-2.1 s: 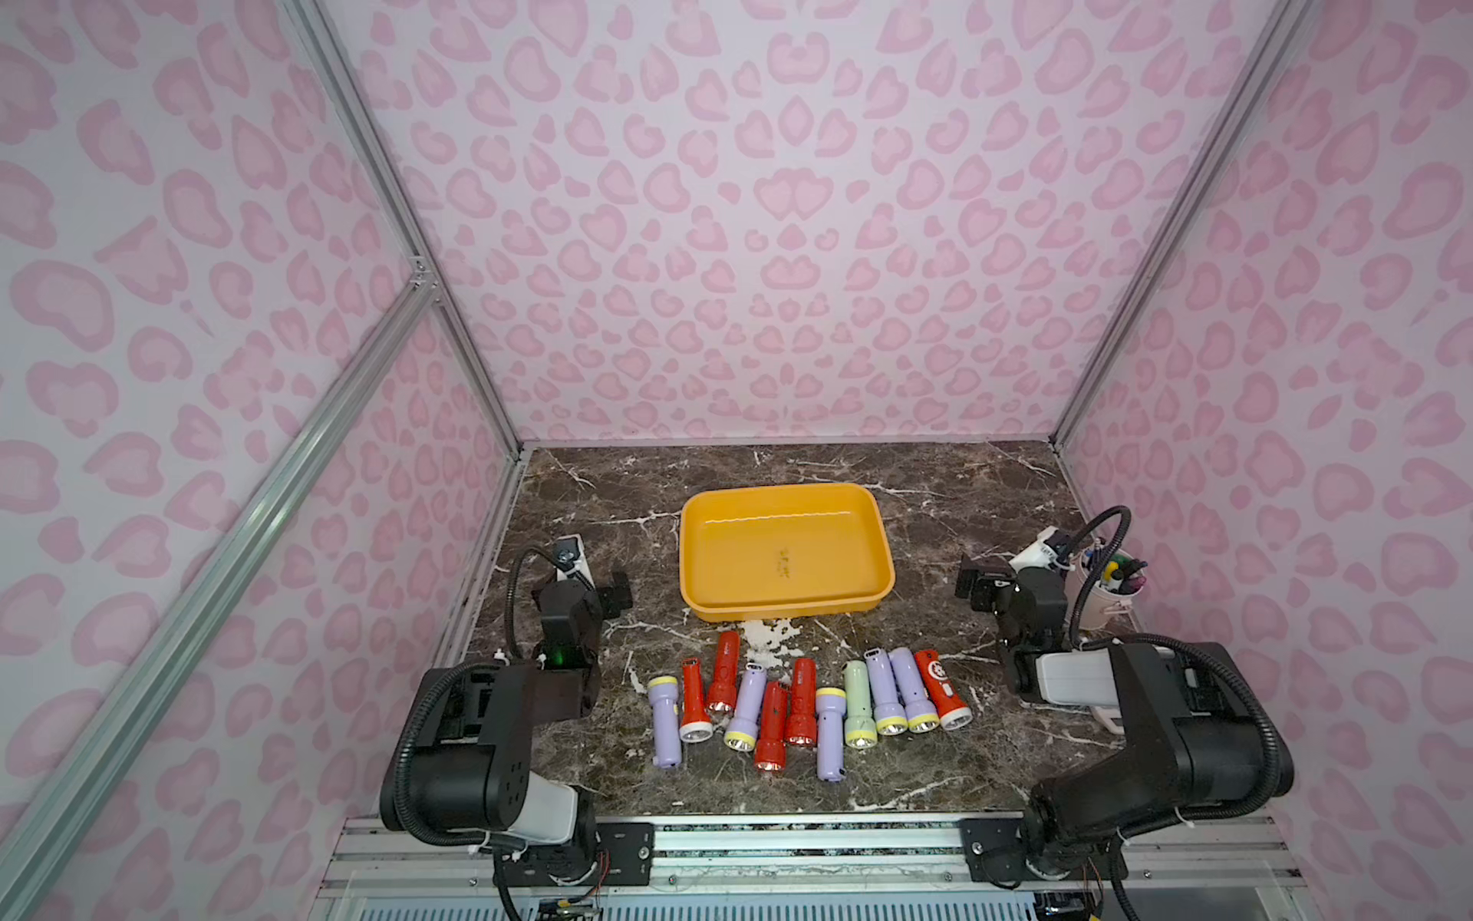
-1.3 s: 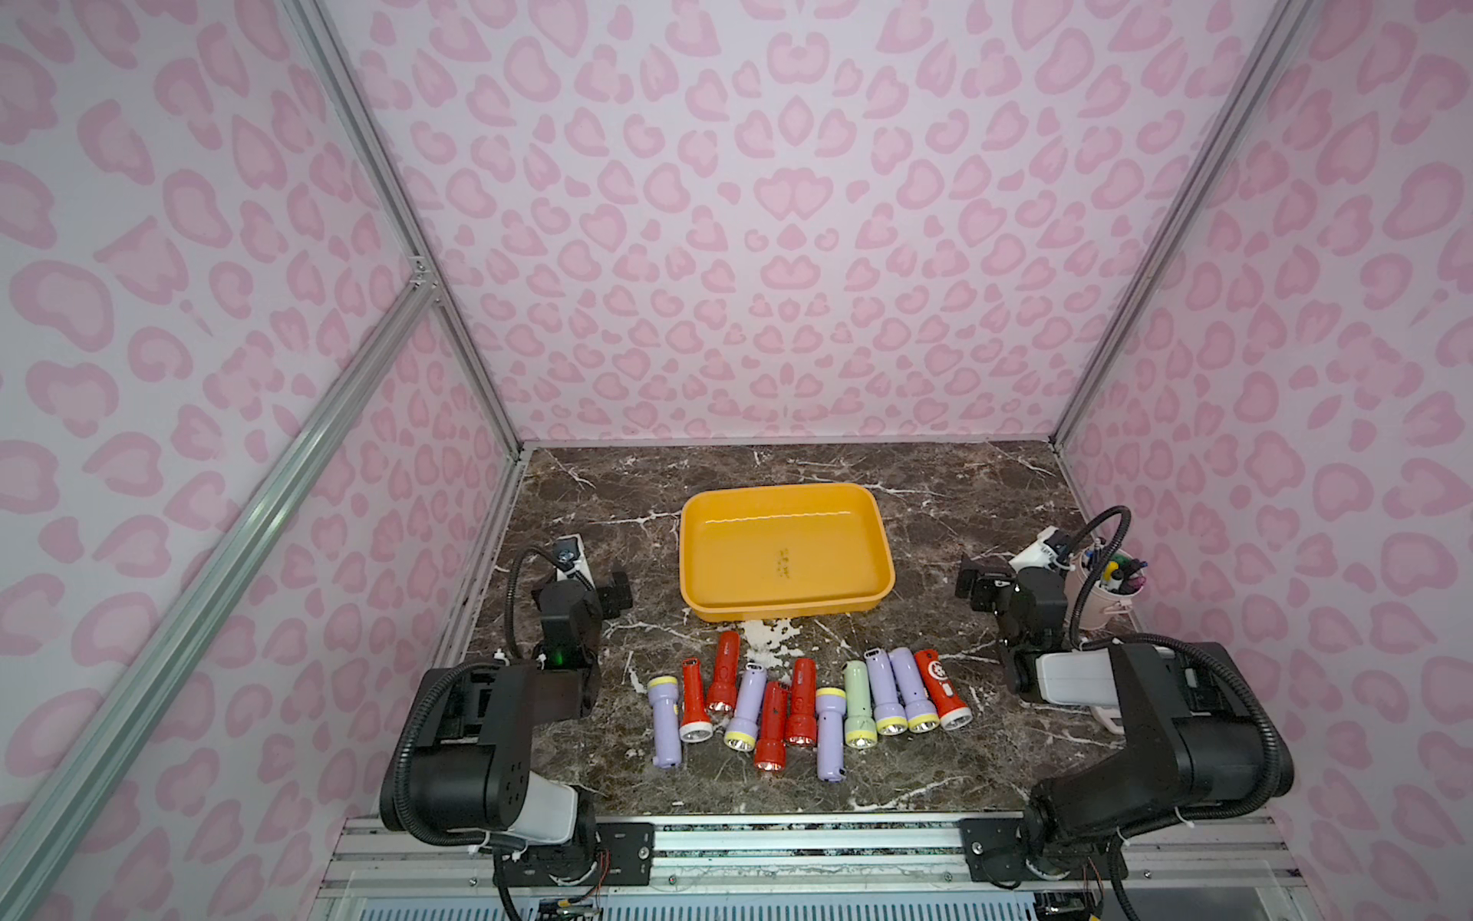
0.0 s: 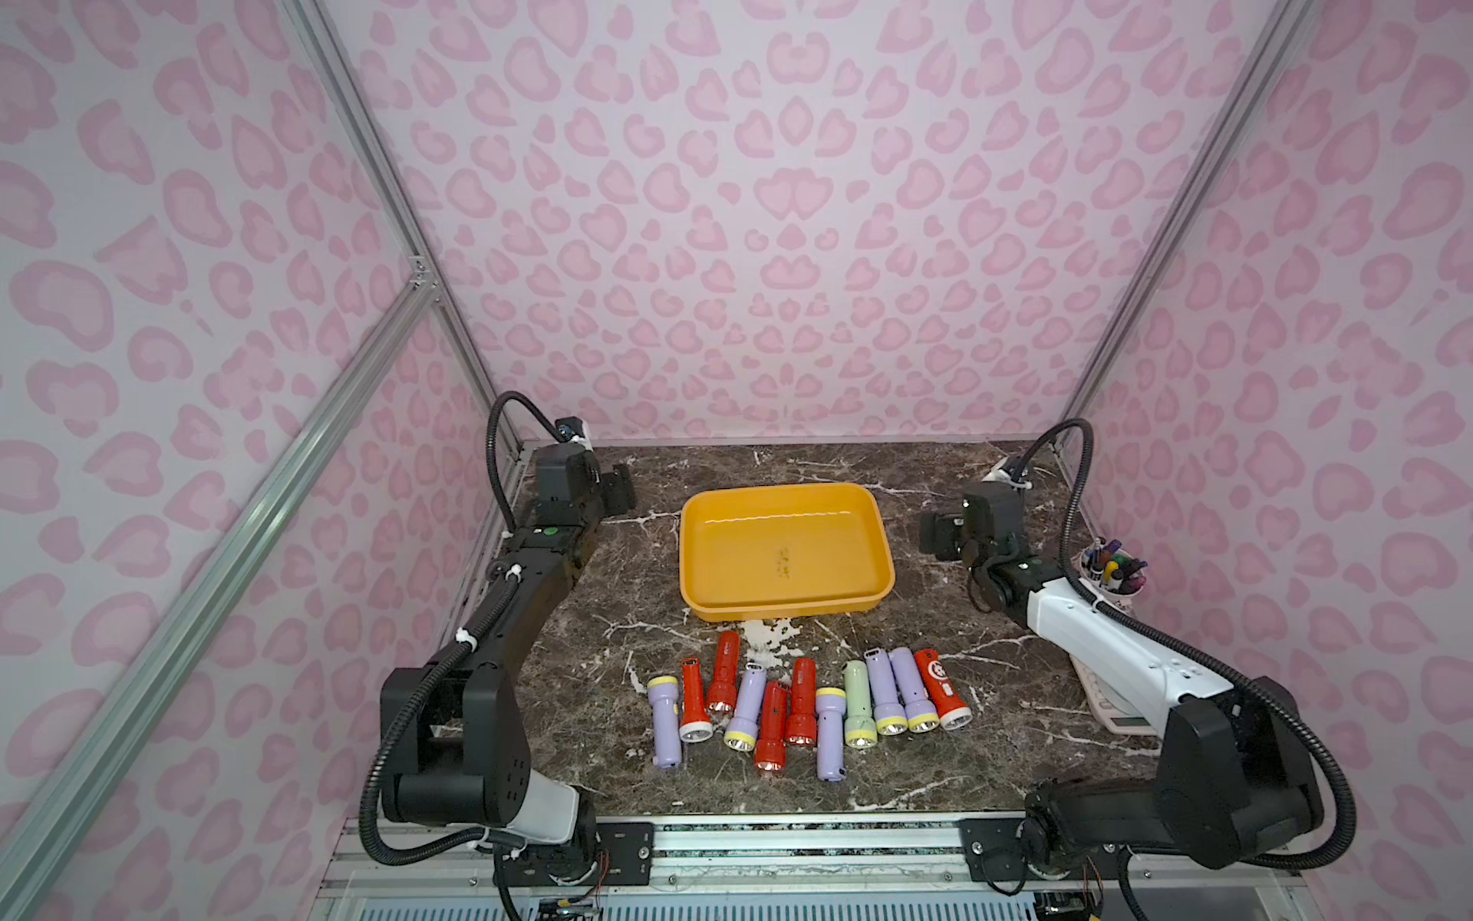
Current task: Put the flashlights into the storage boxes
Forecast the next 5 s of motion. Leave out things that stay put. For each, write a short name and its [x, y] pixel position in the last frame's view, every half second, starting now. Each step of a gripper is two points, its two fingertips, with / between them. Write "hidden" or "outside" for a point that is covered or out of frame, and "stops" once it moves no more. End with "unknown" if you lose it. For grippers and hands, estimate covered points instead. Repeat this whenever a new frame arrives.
red flashlight with white logo: [941, 686] [941, 686] [941, 686] [941, 686] [941, 686] [940, 668] [937, 622] [891, 543] [847, 509] [860, 530] [865, 543]
robot's left gripper: [585, 477]/[628, 471] [656, 487]/[701, 488] [680, 494]/[725, 498] [739, 503]/[782, 517] [765, 560]/[805, 582] [763, 571]/[803, 597] [763, 562]/[802, 589] [770, 514]/[811, 540] [748, 510]/[790, 533] stops
robot's right gripper: [928, 516]/[987, 514] [928, 592]/[974, 593] [923, 656]/[959, 658] [924, 673]/[960, 677] [924, 677]/[956, 682] [927, 667]/[949, 670] [923, 605]/[944, 609] [876, 525]/[897, 528] [832, 494]/[850, 494] [844, 518]/[863, 517] [845, 533]/[873, 530]

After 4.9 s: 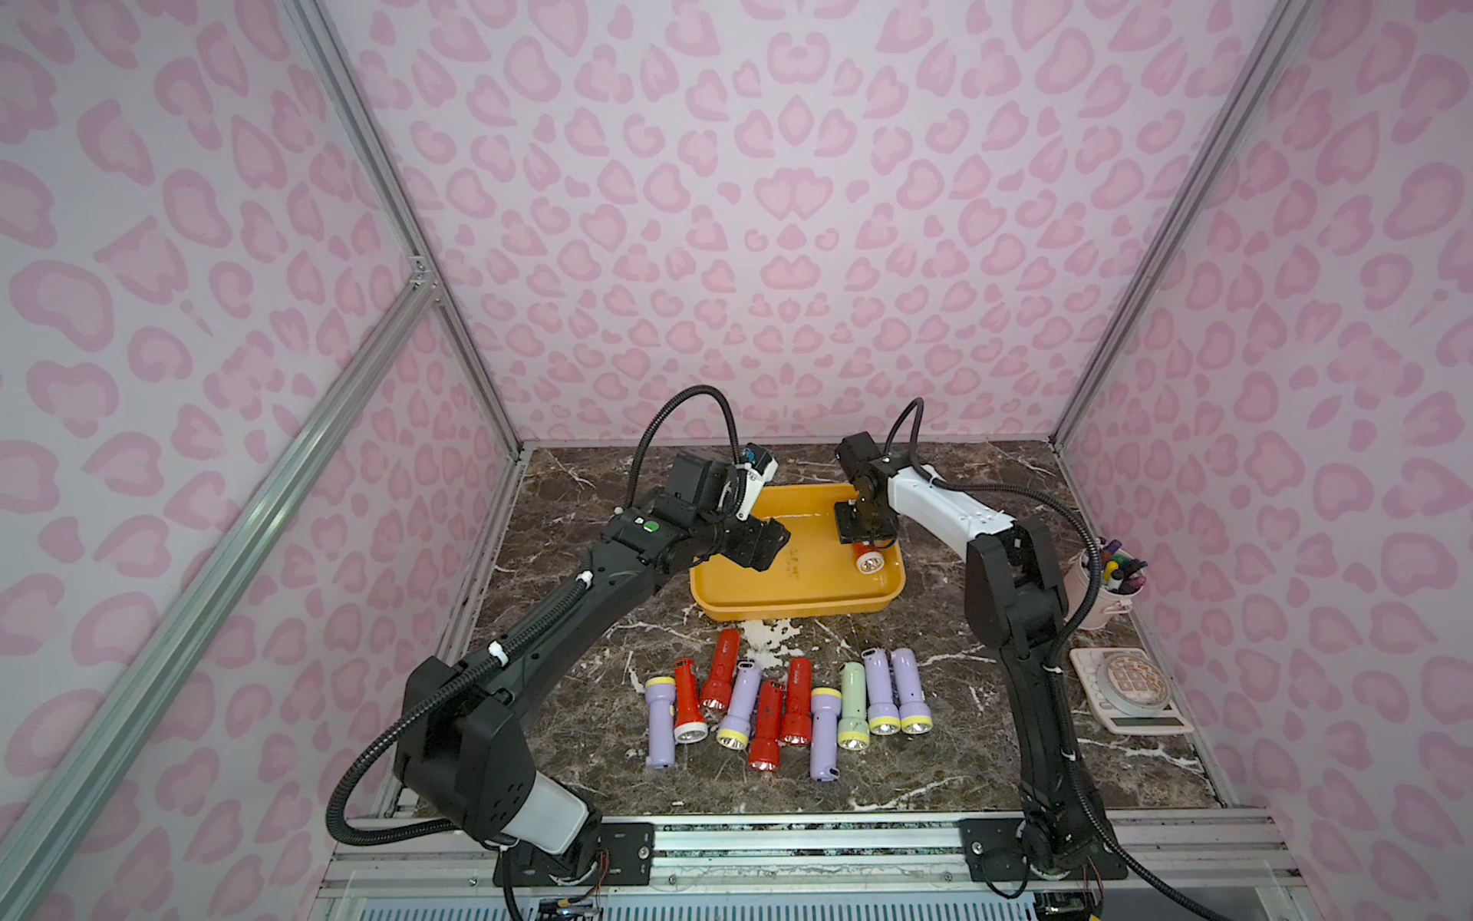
purple flashlight: [909, 691] [909, 691] [909, 691] [909, 691] [909, 691] [909, 691] [909, 691] [909, 691] [916, 688] [921, 647] [881, 576]
robot's left gripper: [748, 514]/[790, 537] [733, 510]/[777, 534] [728, 513]/[773, 536] [722, 527]/[775, 544] [723, 531]/[777, 547] [754, 535]/[803, 559] [759, 542]/[806, 567] [752, 545]/[799, 571] stops
robot's right gripper: [844, 537]/[870, 534] [828, 464]/[864, 458] [805, 450]/[839, 435] [861, 572]/[899, 561] [879, 617]/[910, 611] [896, 660]/[930, 657] [896, 670]/[929, 668] [893, 674]/[922, 673] [899, 672]/[923, 672] [900, 628]/[925, 629] [862, 555]/[885, 554]

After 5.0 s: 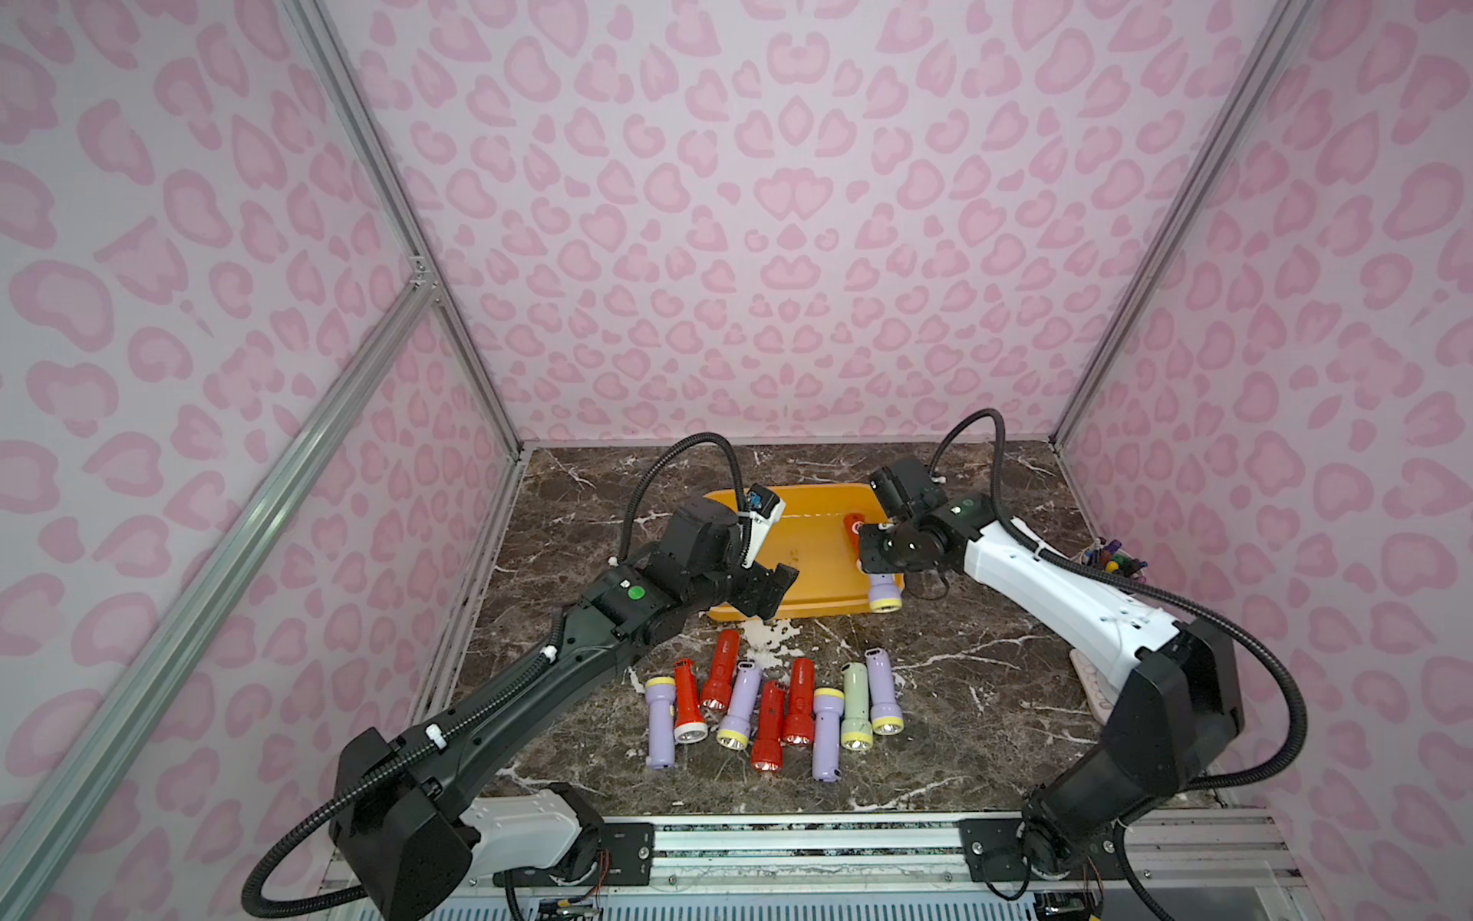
purple flashlight: [881, 576] [841, 535] stops
purple flashlight: [881, 691] [881, 691] [881, 691] [881, 691] [881, 691] [881, 691] [884, 693] [886, 693] [881, 654] [860, 616] [839, 578]
robot's left gripper: [751, 544]/[797, 575] [756, 548]/[800, 579] [755, 546]/[799, 577] [757, 540]/[803, 569] [756, 546]/[800, 575] [759, 557]/[802, 586] [762, 567]/[805, 598] [755, 577]/[797, 608] [747, 565]/[792, 597] [735, 557]/[781, 588] [711, 554]/[759, 581]
robot's right gripper: [862, 555]/[885, 554] [819, 519]/[839, 515] [829, 535]/[850, 532] [827, 515]/[855, 510] [850, 571]/[880, 564] [861, 655]/[891, 649] [859, 671]/[889, 666] [864, 674]/[887, 670] [860, 629]/[882, 626] [829, 537]/[850, 533] [803, 518]/[822, 514]

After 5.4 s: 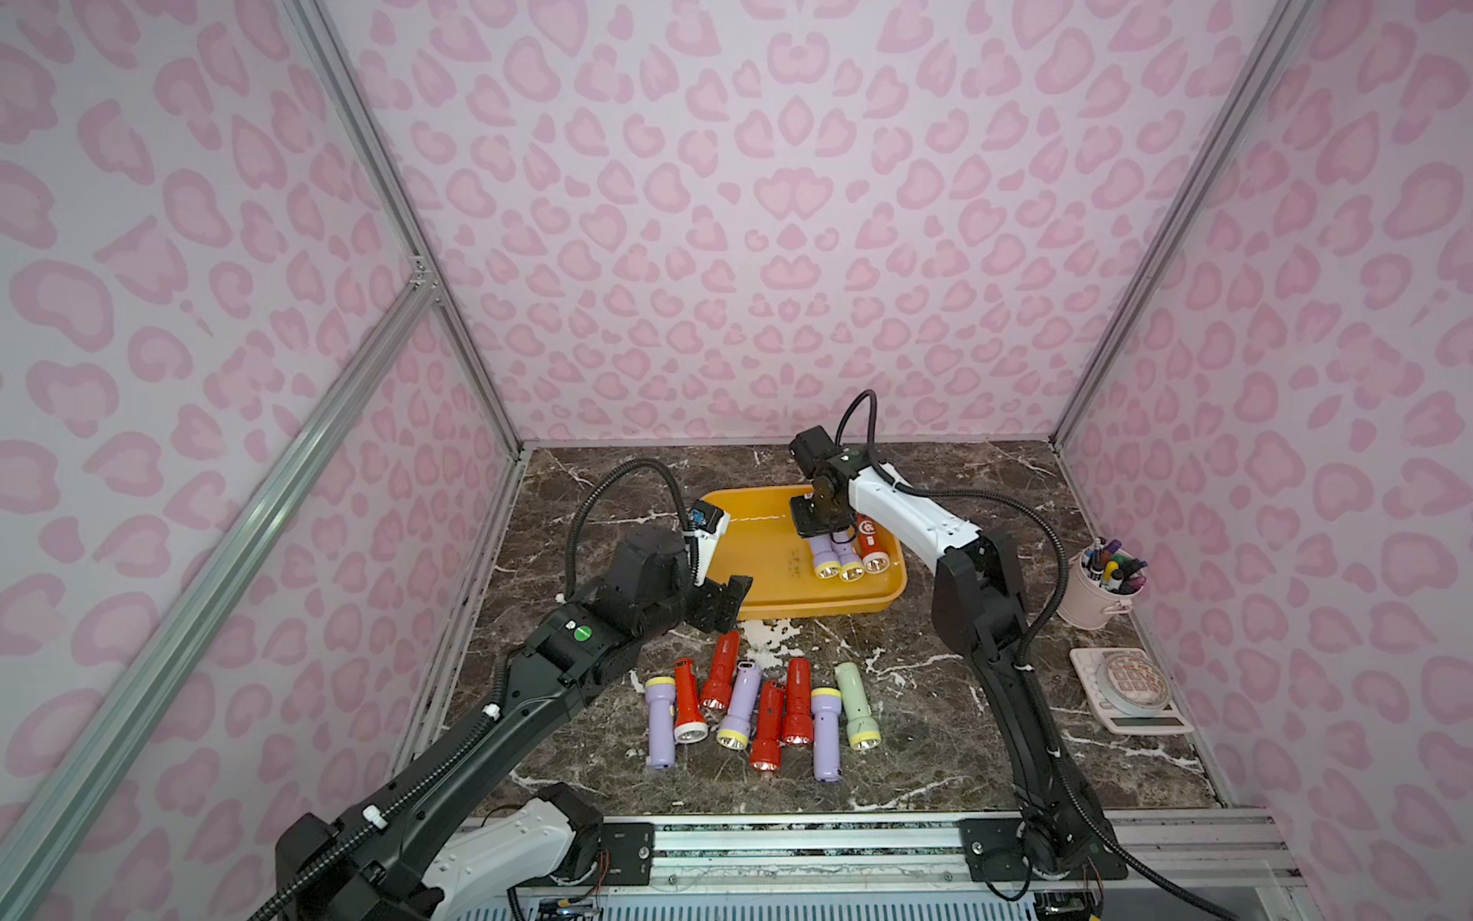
green flashlight: [856, 705] [856, 705] [856, 705] [856, 705] [856, 705] [860, 705] [868, 691] [855, 627] [807, 552] [789, 543] [806, 555]
robot's left gripper: [701, 556]/[750, 582] [697, 557]/[747, 582] [706, 578]/[755, 601] [749, 621]/[798, 649] [726, 664]/[778, 691] [721, 655]/[776, 681] [720, 642]/[777, 669] [700, 605]/[763, 631] [689, 568]/[749, 588] [695, 541]/[752, 561] [705, 534]/[760, 552]
robot's right gripper: [802, 529]/[822, 525] [804, 520]/[831, 513] [841, 572]/[869, 564] [864, 676]/[892, 670] [843, 683]/[868, 678] [839, 686]/[864, 680] [844, 680]/[865, 675] [836, 605]/[858, 602] [783, 528]/[803, 525] [769, 525]/[787, 523] [789, 541]/[811, 539]

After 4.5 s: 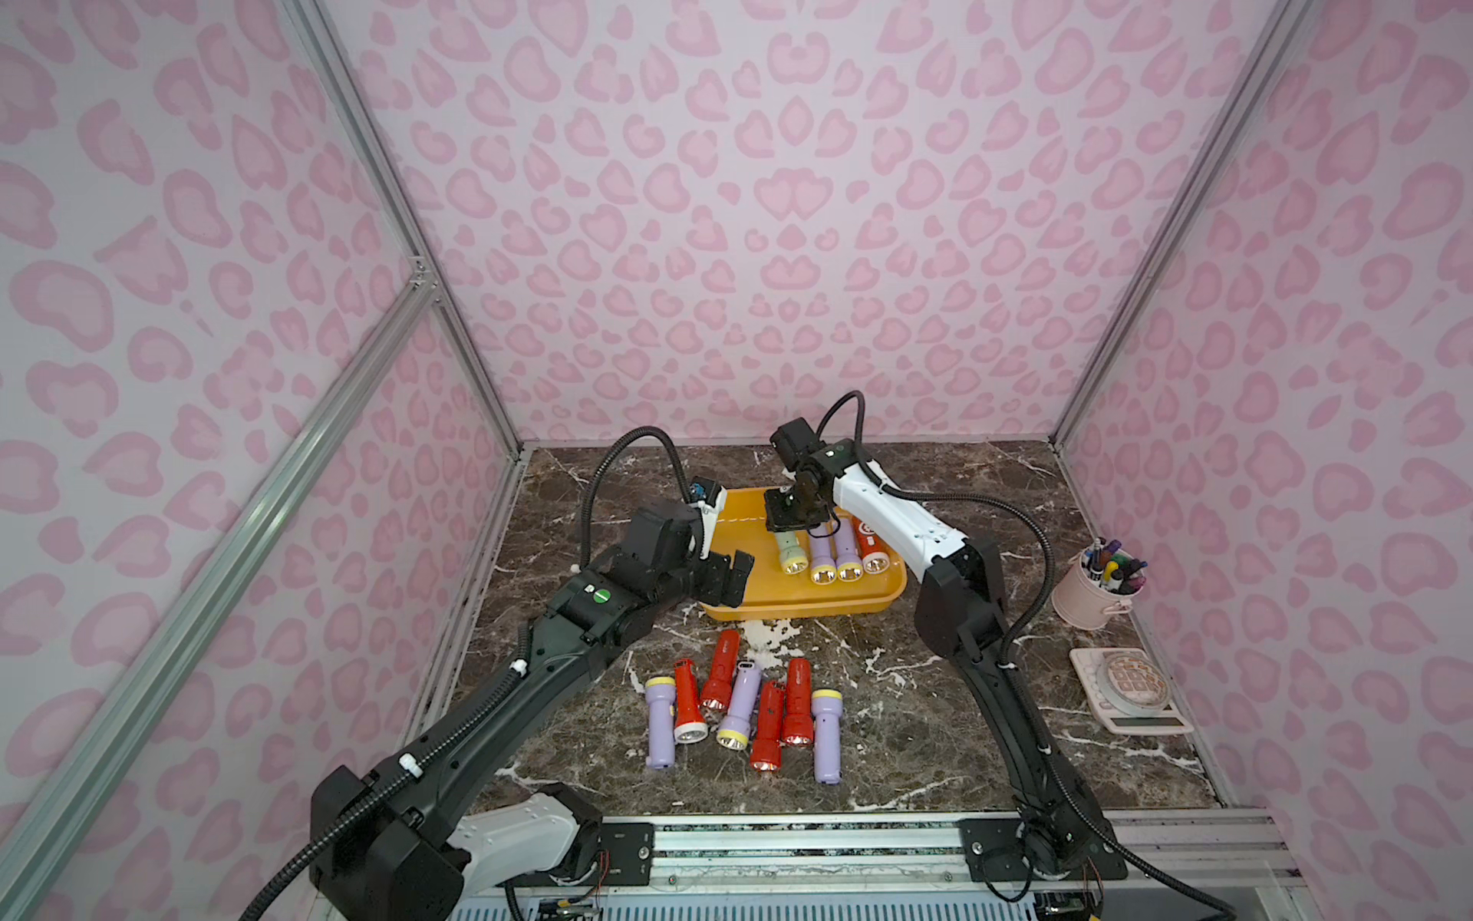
purple flashlight: [826, 732] [826, 732] [826, 732] [826, 732] [826, 732] [826, 732] [826, 732] [826, 732] [832, 732] [845, 708] [841, 631]
robot's left gripper: [695, 541]/[752, 561] [705, 534]/[760, 552] [703, 537]/[758, 553] [710, 567]/[762, 581] [779, 636]/[834, 670] [740, 651]/[803, 678] [711, 631]/[776, 652] [692, 616]/[756, 632] stops
robot's right gripper: [769, 525]/[787, 523] [789, 541]/[811, 539] [796, 516]/[822, 512] [833, 562]/[861, 557] [873, 658]/[903, 647] [876, 676]/[909, 667] [849, 708]/[881, 698] [823, 744]/[854, 732] [820, 745]/[846, 736] [837, 728]/[860, 722] [833, 624]/[856, 621]

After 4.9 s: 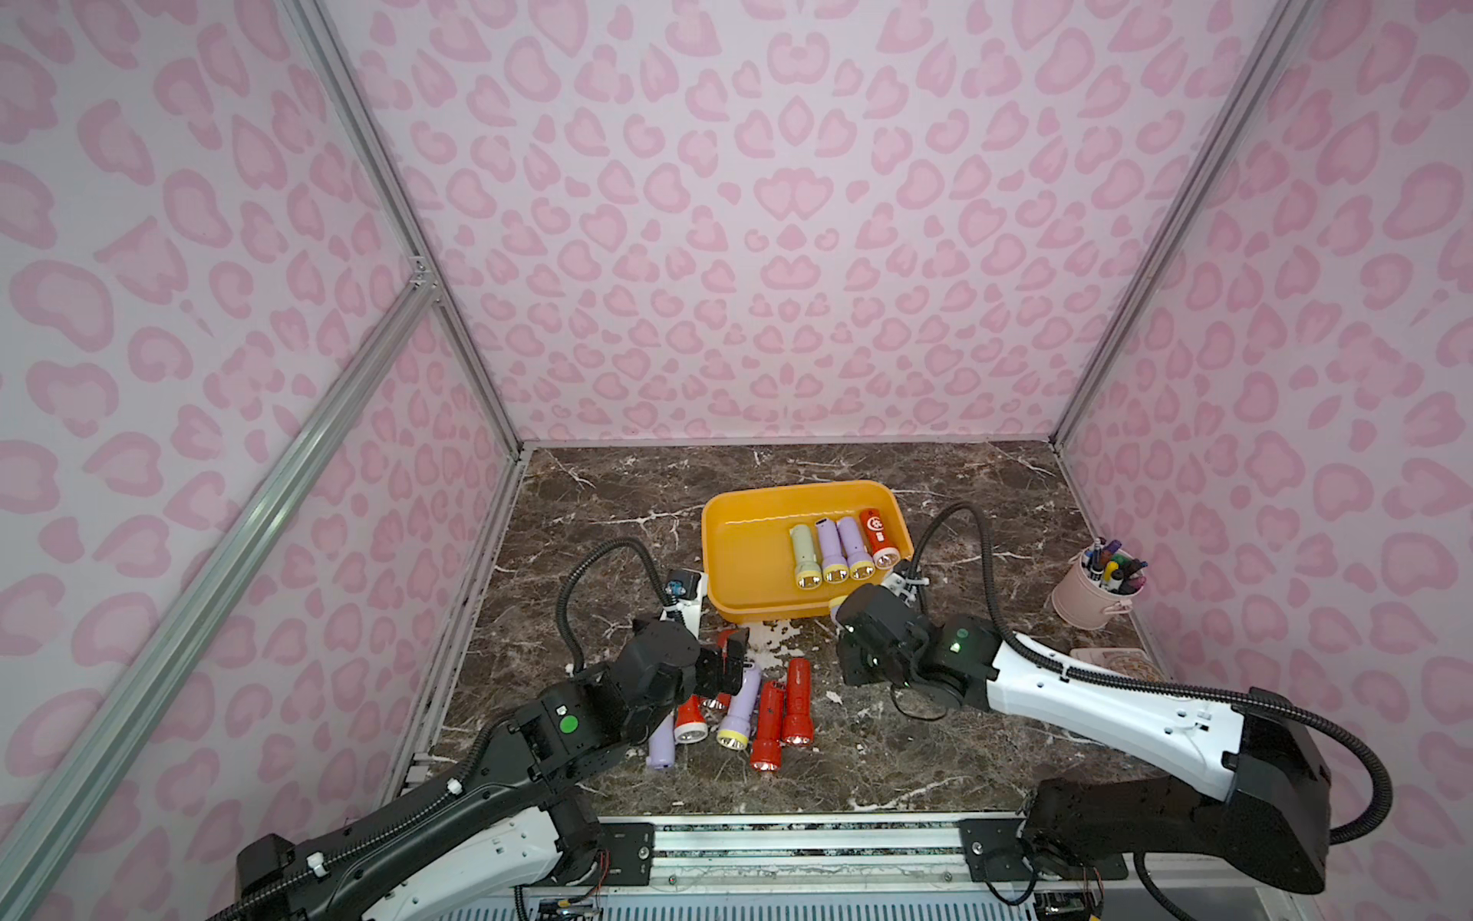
purple flashlight: [847, 640] [817, 596] [786, 552] [774, 550] [764, 555] [746, 560] hidden hidden [734, 564] stops
robot's left gripper: [684, 614]/[748, 632] [675, 613]/[740, 629] [653, 623]/[719, 633] [654, 624]/[720, 635] [647, 627]/[713, 636] [684, 596]/[752, 611] [699, 534]/[766, 546] [699, 573]/[761, 577] [684, 592]/[749, 597] [668, 615]/[732, 622] [664, 615]/[728, 621]
robot's right gripper: [839, 648]/[862, 645] [781, 564]/[801, 561] [768, 552]/[786, 550] [764, 556]/[790, 553] [750, 536]/[780, 530] [789, 626]/[821, 614] [830, 632]/[864, 622] [822, 637]/[855, 627] [793, 656]/[824, 645] [781, 684]/[811, 674] [798, 670]/[824, 664]

